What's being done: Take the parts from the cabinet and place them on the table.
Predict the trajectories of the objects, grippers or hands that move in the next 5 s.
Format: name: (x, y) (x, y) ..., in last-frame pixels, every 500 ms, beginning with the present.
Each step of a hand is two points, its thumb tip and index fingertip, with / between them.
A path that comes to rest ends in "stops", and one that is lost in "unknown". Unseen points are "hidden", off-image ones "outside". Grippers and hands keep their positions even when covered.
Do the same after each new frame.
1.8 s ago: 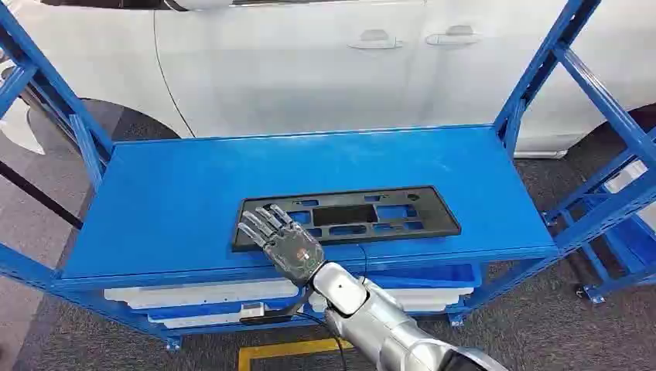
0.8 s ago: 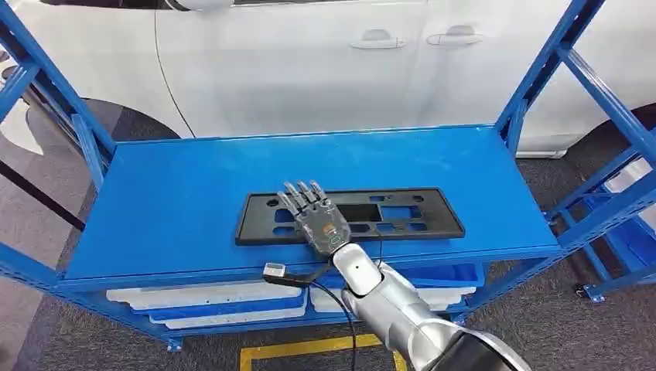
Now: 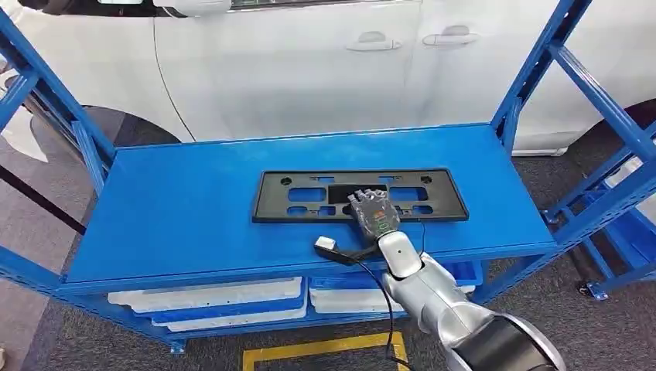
black license plate holder: (359, 196) (363, 199) (416, 103) (425, 167) (406, 188) (401, 200) (442, 195) (457, 198) (456, 204) (455, 210) (460, 208)
right robot hand: (355, 216)/(350, 197) (355, 216)/(350, 197) (386, 157)/(402, 138) (409, 249)/(421, 215) (376, 291)/(383, 253) (366, 304)/(373, 266) (382, 320)/(396, 280) (409, 321)/(422, 278) (409, 325)/(420, 283) (408, 329)/(418, 289) (410, 323)/(422, 284)

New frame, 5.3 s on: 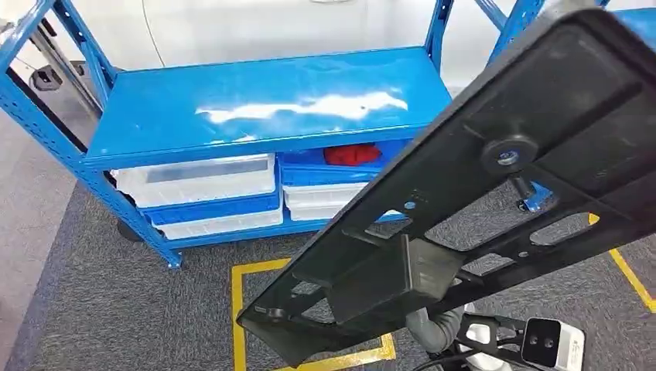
black license plate holder: (469, 199) (466, 197) (463, 195) (459, 193) (462, 185) (456, 189) (441, 197) (443, 197) (440, 204) (444, 206) (454, 201)
right robot hand: (414, 311)/(429, 272) (410, 311)/(425, 271) (405, 312)/(420, 271) (401, 313)/(415, 271) (402, 305)/(415, 265) (397, 311)/(410, 272) (377, 322)/(388, 282) (379, 319)/(391, 280) (378, 330)/(389, 289) (381, 336)/(393, 291) (388, 333)/(401, 289)

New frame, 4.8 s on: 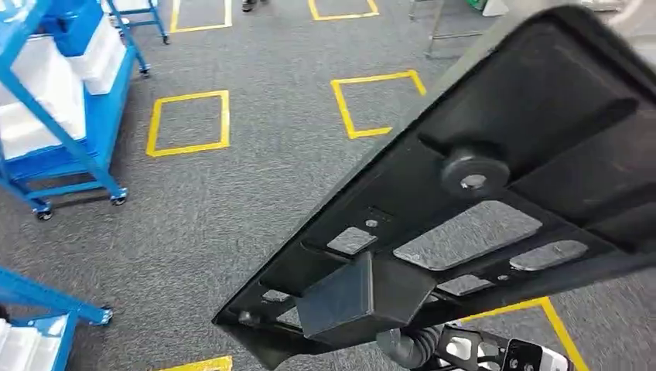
black license plate holder: (453, 202) (456, 201) (458, 200) (454, 199) (454, 192) (455, 185) (451, 177) (447, 182) stops
right robot hand: (386, 333)/(400, 289) (390, 334)/(404, 289) (392, 334)/(406, 289) (389, 331)/(403, 287) (387, 323)/(403, 279) (387, 316)/(403, 272) (387, 305)/(402, 263) (386, 310)/(399, 268) stops

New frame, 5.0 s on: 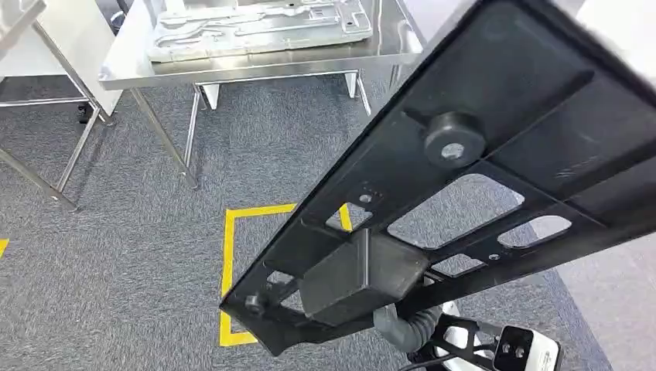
black license plate holder: (443, 180) (439, 183) (440, 179) (435, 176) (434, 167) (434, 166) (432, 169) (434, 166) (445, 169) (446, 187) (467, 194)
right robot hand: (383, 307)/(396, 265) (381, 310)/(392, 268) (382, 305)/(393, 264) (378, 299)/(388, 258) (378, 287)/(389, 246) (379, 287)/(389, 246) (379, 289)/(388, 248) (380, 284)/(390, 244) (387, 289)/(399, 248) (383, 313)/(396, 270) (397, 325)/(413, 281)

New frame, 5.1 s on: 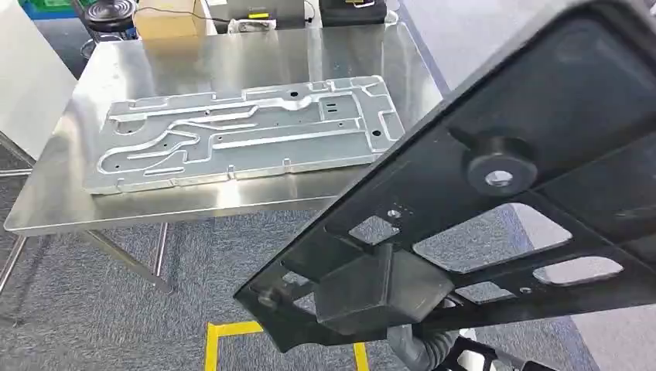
black license plate holder: (470, 195) (478, 195) (485, 188) (476, 189) (447, 174) (374, 110) (309, 77) (279, 160) (273, 197) (267, 210) (270, 210)
right robot hand: (399, 326)/(416, 282) (401, 327)/(420, 282) (403, 320)/(425, 275) (399, 320)/(418, 275) (385, 292)/(400, 250) (352, 178)/(361, 145) (319, 102)/(322, 76) (291, 172)/(282, 152) (274, 203)/(260, 184) (278, 203)/(264, 171) (312, 184)/(311, 133)

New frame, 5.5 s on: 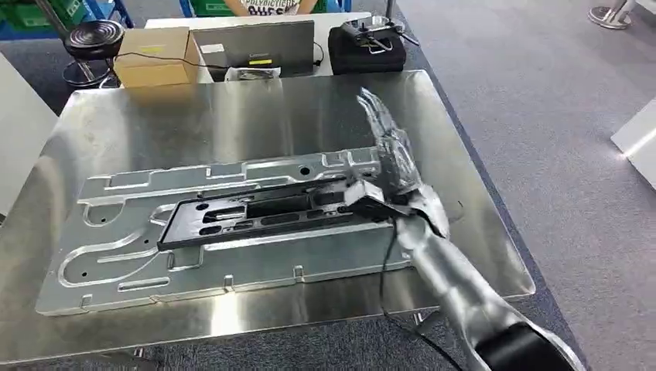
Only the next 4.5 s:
black license plate holder: (273, 210) (279, 198) (286, 185) (281, 167) (272, 139) (272, 116) (277, 95) (276, 76) (272, 60) (281, 51)
right robot hand: (346, 164)/(358, 96) (415, 230)/(438, 165) (484, 296)/(518, 233) (505, 334)/(543, 298) outside outside outside outside outside outside

